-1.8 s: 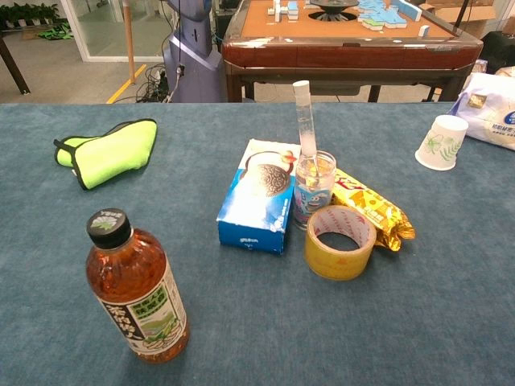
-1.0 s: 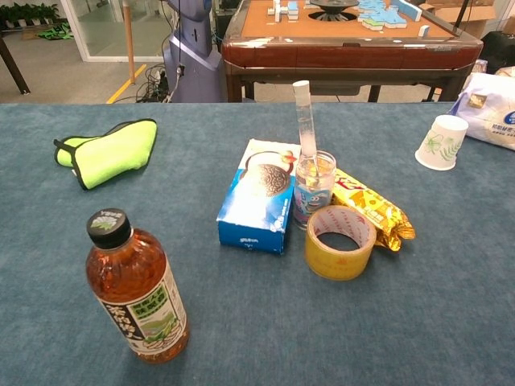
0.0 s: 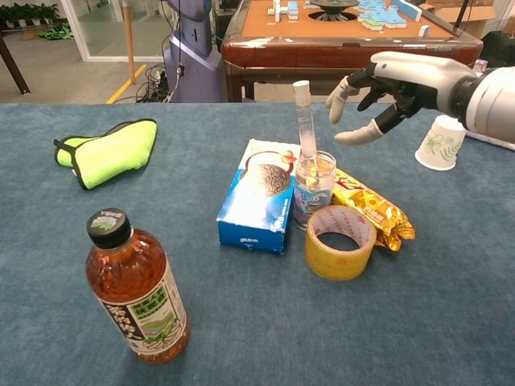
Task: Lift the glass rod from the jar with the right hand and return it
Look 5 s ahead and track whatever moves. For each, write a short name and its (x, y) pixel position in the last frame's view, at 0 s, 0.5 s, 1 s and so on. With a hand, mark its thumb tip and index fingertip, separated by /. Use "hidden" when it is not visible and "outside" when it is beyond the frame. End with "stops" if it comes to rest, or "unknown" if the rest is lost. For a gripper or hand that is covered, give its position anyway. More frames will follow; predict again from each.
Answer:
clear glass rod with white cap: (308, 150) (308, 150) (308, 150) (308, 150) (307, 150) (307, 146) (324, 113) (350, 73) (372, 55) (381, 53) (406, 56)
five-fingered robot hand: (336, 138)/(334, 121) (324, 146)/(321, 132) (313, 154)/(310, 141) (309, 159)/(306, 145) (308, 157)/(306, 146) (305, 152)/(304, 143) (322, 121)/(318, 111) (349, 83)/(343, 73) (372, 64)/(368, 55) (382, 58)/(379, 49) (405, 68)/(402, 57)

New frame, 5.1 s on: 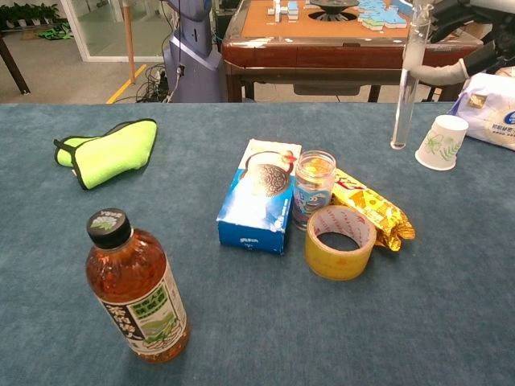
clear glass rod with white cap: (413, 56) (395, 64) (409, 62) (417, 58) (420, 57) (424, 62) (415, 64) (377, 69) (341, 83) (327, 110) (329, 143)
five-fingered robot hand: (411, 71)/(408, 60) (400, 60)/(393, 55) (411, 61)/(405, 54) (421, 55)/(415, 49) (423, 56)/(417, 49) (423, 72)/(419, 61) (416, 72)/(410, 62) (377, 73)/(371, 63) (340, 89)/(335, 79) (327, 118)/(321, 107) (349, 137)/(334, 95)

